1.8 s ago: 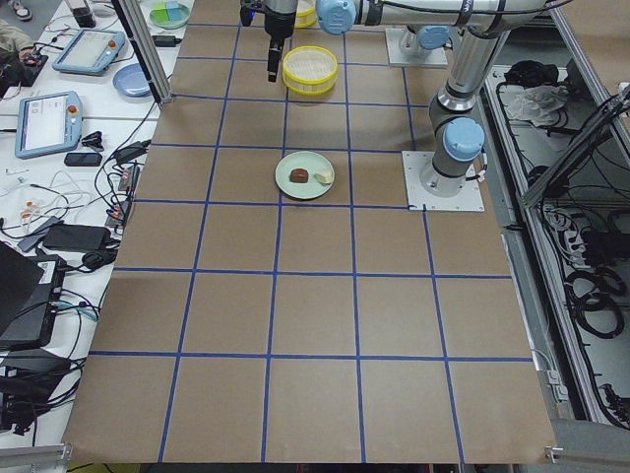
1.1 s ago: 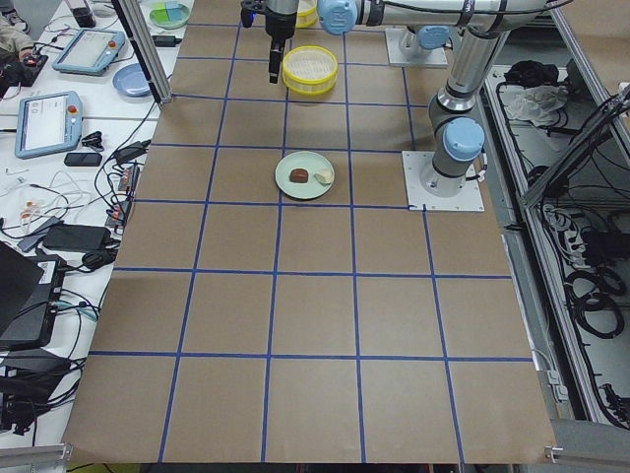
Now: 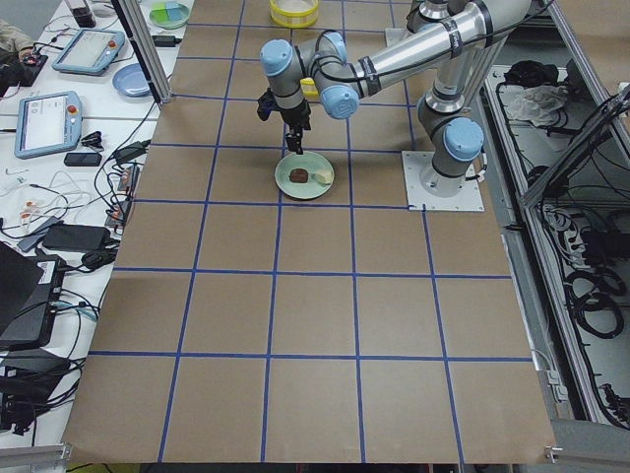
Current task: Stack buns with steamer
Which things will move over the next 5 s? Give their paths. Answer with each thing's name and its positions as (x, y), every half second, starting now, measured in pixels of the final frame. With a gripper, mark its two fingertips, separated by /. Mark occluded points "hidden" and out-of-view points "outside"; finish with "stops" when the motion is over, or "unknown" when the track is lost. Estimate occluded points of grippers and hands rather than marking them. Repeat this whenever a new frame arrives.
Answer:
pale cream bun: (323, 177) (323, 177) (323, 177) (323, 177) (322, 177) (312, 158) (300, 133) hidden hidden hidden hidden
yellow steamer tier: (294, 10) (294, 10) (294, 10) (294, 10) (294, 10) (293, 9) (291, 9) hidden hidden hidden (309, 0)
robot's left gripper: (300, 151)/(307, 129) (316, 171)/(322, 149) (320, 180)/(326, 157) (321, 183)/(327, 162) (323, 181)/(325, 171) (313, 169)/(313, 167) (298, 134)/(297, 132) (292, 85)/(292, 84) (301, 63)/(300, 61) (310, 65)/(310, 64) (312, 72)/(308, 60)

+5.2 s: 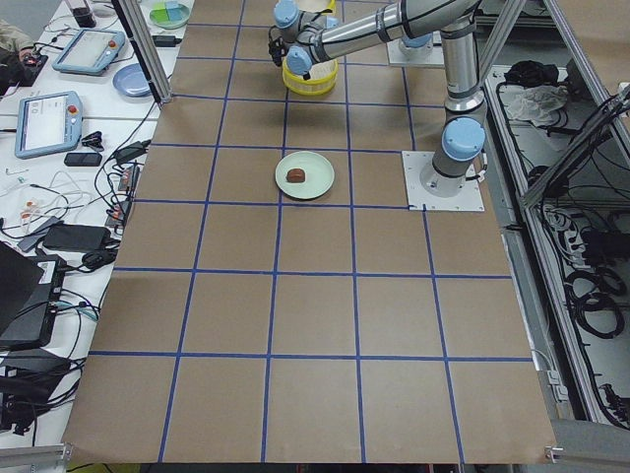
brown bun: (295, 175) (295, 175) (295, 175) (295, 175) (295, 175) (295, 175) (295, 175) (290, 168) (284, 156) (288, 123) (291, 89)
yellow steamer tier: (309, 0) (308, 1) (307, 11) (307, 24) (308, 39) (308, 48) (308, 55) stops
robot's left gripper: (309, 78)/(303, 60) (310, 79)/(304, 59) (293, 95)/(288, 76) (281, 136)/(283, 118) (291, 170)/(295, 150) (298, 179)/(300, 159) (299, 183)/(299, 164) (297, 178)/(297, 172) (287, 158)/(286, 154) (285, 118)/(285, 116) (294, 81)/(294, 79)
robot's right gripper: outside outside (308, 2)/(308, 1) (305, 16)/(305, 15) (305, 29)/(304, 28) (306, 41)/(306, 39) stops

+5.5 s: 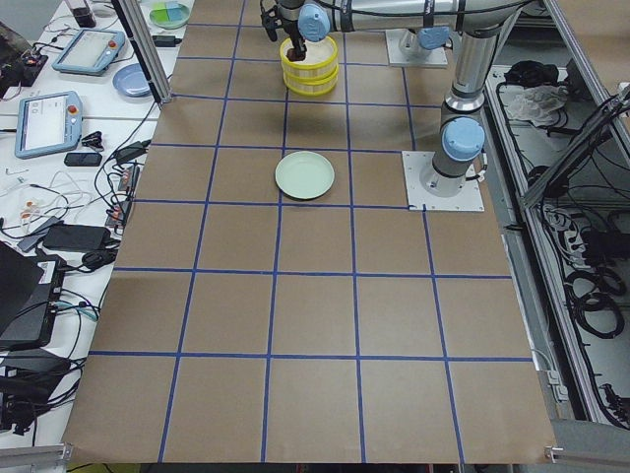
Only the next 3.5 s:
brown bun: (295, 54) (301, 46) (305, 48) (309, 52) stops
robot's left gripper: (301, 55)/(300, 53) (307, 48)/(306, 46) (315, 50)/(314, 48) (316, 54)/(309, 35) (311, 54)/(303, 33) (291, 66)/(289, 47) (284, 80)/(285, 61) (290, 90)/(290, 69)
robot's right gripper: (304, 43)/(301, 31) (303, 14)/outside outside outside outside outside stops

